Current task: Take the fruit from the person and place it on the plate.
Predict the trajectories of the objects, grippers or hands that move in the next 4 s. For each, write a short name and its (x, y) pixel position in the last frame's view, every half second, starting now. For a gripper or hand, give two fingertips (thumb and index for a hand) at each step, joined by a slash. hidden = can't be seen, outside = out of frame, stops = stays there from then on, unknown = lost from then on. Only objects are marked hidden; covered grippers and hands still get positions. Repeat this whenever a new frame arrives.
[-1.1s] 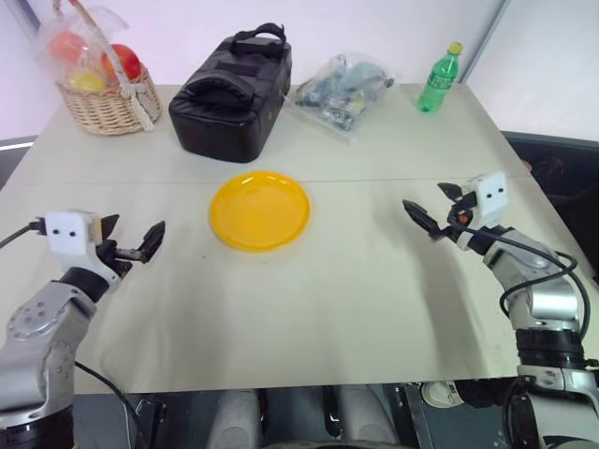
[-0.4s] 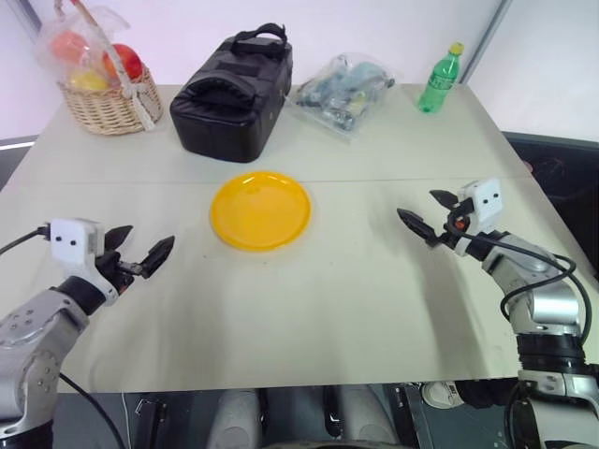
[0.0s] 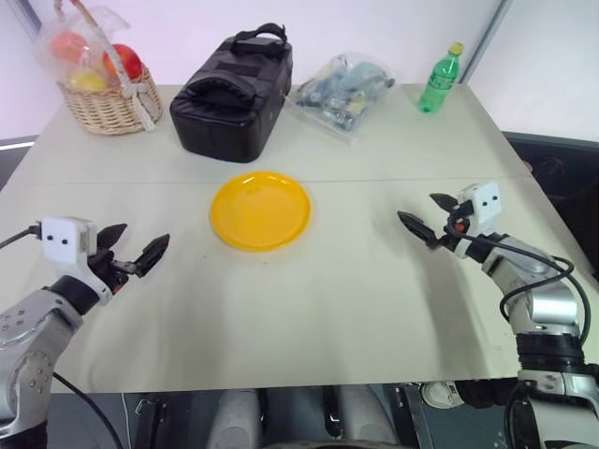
red and yellow pomegranate: hidden hidden (203, 62) (197, 74) (197, 75) (191, 91) (186, 93) (256, 170) (259, 177)
left gripper: (127, 224)/(169, 234) (127, 218)/(169, 228) (127, 216)/(170, 227) (126, 206)/(169, 218) (122, 100)/(169, 120) (171, 79)/(215, 101) (171, 82)/(216, 99) (247, 166)/(279, 178) (234, 150)/(271, 158)
right gripper: (397, 211)/(429, 195) (394, 209)/(426, 191) (390, 210)/(422, 193) (352, 168)/(376, 138) (337, 180)/(360, 150) (334, 188)/(360, 159) (336, 186)/(363, 157) (329, 190)/(357, 162) (333, 193)/(361, 166)
person's hand: outside (573, 150)/(582, 159) (195, 32)/(212, 56) (187, 45)/(207, 65) (185, 43)/(207, 66) (178, 61)/(199, 80) (234, 70)/(229, 97) (573, 192)/(585, 194) (568, 195)/(561, 188)

